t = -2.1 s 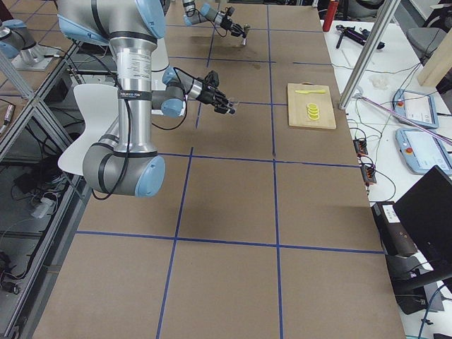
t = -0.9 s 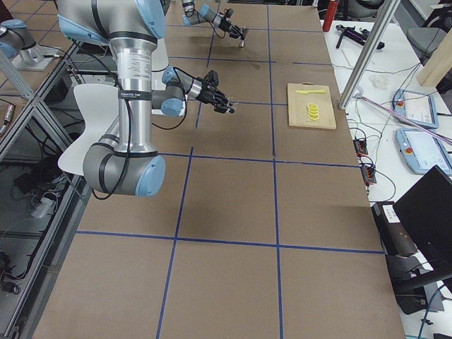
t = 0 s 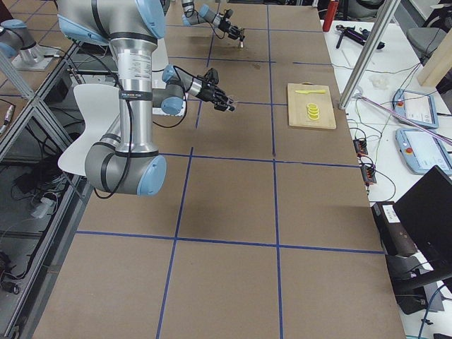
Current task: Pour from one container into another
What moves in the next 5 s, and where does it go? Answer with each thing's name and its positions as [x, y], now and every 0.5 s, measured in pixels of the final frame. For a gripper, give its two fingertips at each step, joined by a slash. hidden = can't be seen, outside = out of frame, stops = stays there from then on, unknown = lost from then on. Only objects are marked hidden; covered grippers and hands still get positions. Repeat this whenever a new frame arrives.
clear glass cup: [232, 102] [232, 102] [232, 101] [233, 101] [233, 101] [233, 108] [232, 116] [232, 128] [232, 142] [232, 155] [231, 158]
robot's left gripper: [242, 43]/[241, 45] [242, 42]/[240, 45] [242, 40]/[239, 44] [237, 36]/[232, 41] [230, 35]/[224, 40] [233, 24]/[226, 30] [243, 7]/[236, 14] [248, 2]/[243, 9] [247, 1]/[242, 7] stops
robot's right gripper: [232, 103]/[234, 110] [233, 103]/[234, 109] [233, 101]/[234, 108] [233, 100]/[234, 107] [233, 101]/[234, 107] [233, 109]/[234, 115] [232, 115]/[233, 122] [232, 130]/[232, 137] [234, 145]/[233, 153] [234, 154]/[233, 162] [232, 157]/[232, 165]

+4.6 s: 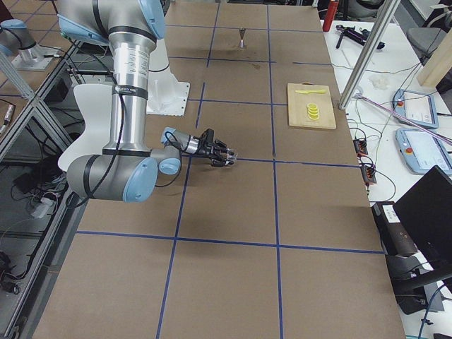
robot's right gripper: [234, 155]/[233, 163] [232, 157]/[232, 165] [232, 157]/[231, 165] [232, 156]/[231, 166] [231, 156]/[231, 166] [227, 154]/[226, 170] [220, 153]/[220, 169] [210, 157]/[210, 172] [204, 159]/[206, 175] [210, 165]/[213, 182] [214, 183]/[219, 203]

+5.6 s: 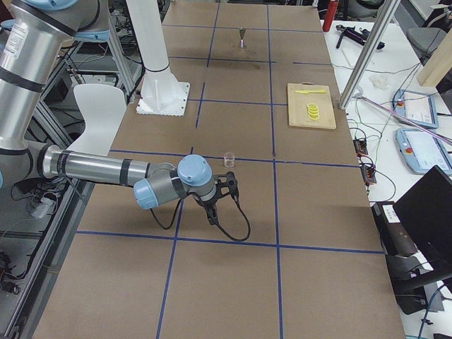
robot's right gripper: [210, 196]/[215, 218] [209, 193]/[214, 215] [212, 196]/[219, 218] [213, 194]/[220, 217] [211, 198]/[218, 221] [211, 201]/[217, 225] [211, 203]/[217, 226] [211, 206]/[216, 229] [210, 206]/[215, 229] [210, 202]/[215, 226] [210, 201]/[215, 224]

